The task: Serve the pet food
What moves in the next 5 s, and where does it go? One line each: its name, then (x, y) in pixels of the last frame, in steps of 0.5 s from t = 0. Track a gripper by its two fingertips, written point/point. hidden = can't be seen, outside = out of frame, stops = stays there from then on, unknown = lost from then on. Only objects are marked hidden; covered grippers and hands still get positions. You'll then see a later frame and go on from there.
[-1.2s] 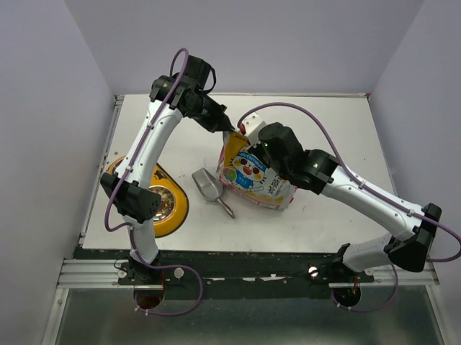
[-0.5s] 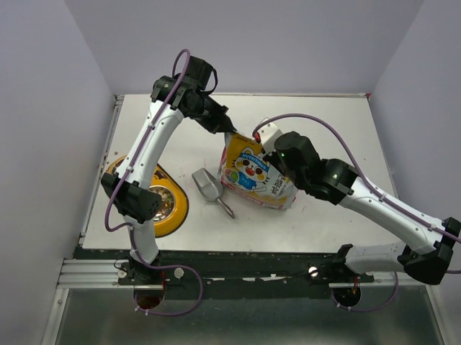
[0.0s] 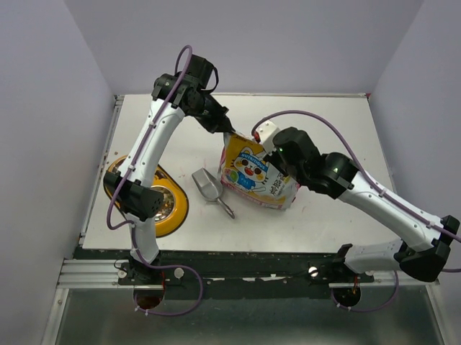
colorful pet food bag: (257, 172) (254, 173) (248, 174) (247, 174) (246, 174) (246, 173) (246, 173) (245, 169) (244, 166) stops
robot's left gripper: (232, 130)/(232, 130) (222, 126)/(222, 126) (222, 126)/(222, 126) (221, 126)/(221, 126) (221, 125)/(221, 125) (221, 125)/(221, 125) (220, 123)/(220, 123) (219, 122)/(219, 122) (219, 121)/(219, 121) (217, 119)/(217, 119) (218, 117)/(218, 117)
robot's right gripper: (280, 154)/(280, 154) (260, 162)/(260, 162) (258, 171)/(262, 170) (263, 177)/(272, 174) (265, 178)/(265, 178) (273, 188)/(273, 188) (265, 179)/(273, 175) (263, 167)/(263, 167) (255, 163)/(256, 162) (248, 156)/(250, 154) (243, 145)/(243, 145)

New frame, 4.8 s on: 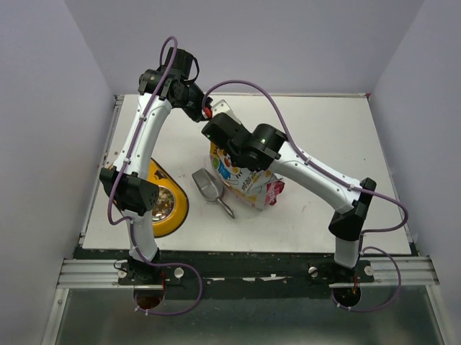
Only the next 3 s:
robot's left gripper: (219, 118)/(219, 118) (219, 117)/(219, 117) (219, 117)/(219, 117) (219, 117)/(219, 117) (219, 117)/(219, 117) (214, 121)/(225, 107) (200, 126)/(217, 106)
robot's right gripper: (243, 146)/(243, 146) (236, 140)/(242, 136) (234, 134)/(234, 134) (225, 124)/(225, 124) (210, 134)/(227, 123) (229, 121)/(252, 111) (267, 135)/(295, 128)

